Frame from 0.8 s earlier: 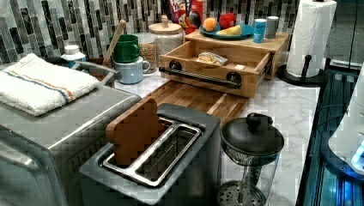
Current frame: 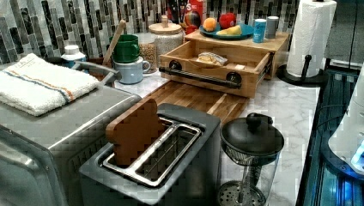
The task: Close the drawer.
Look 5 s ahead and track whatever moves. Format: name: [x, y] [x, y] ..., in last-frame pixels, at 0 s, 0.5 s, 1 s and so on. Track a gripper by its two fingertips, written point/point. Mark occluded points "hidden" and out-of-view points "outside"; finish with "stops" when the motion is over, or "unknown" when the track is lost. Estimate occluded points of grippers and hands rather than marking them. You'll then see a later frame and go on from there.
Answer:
wooden drawer with black handle: [218, 67] [218, 67] [218, 67] [218, 67] [218, 67] [218, 67] [218, 67] [220, 65] [222, 63] [227, 58] [235, 52]
black robot gripper: [157, 20]/[186, 18] [161, 31]/[185, 28] [168, 46]/[182, 39] [170, 62]/[177, 58] [176, 79]/[178, 76] [181, 88]/[183, 87] [185, 89]/[187, 87] [190, 85]/[192, 84] [194, 82]/[197, 81] [200, 77]/[203, 76] [212, 68]/[214, 67]

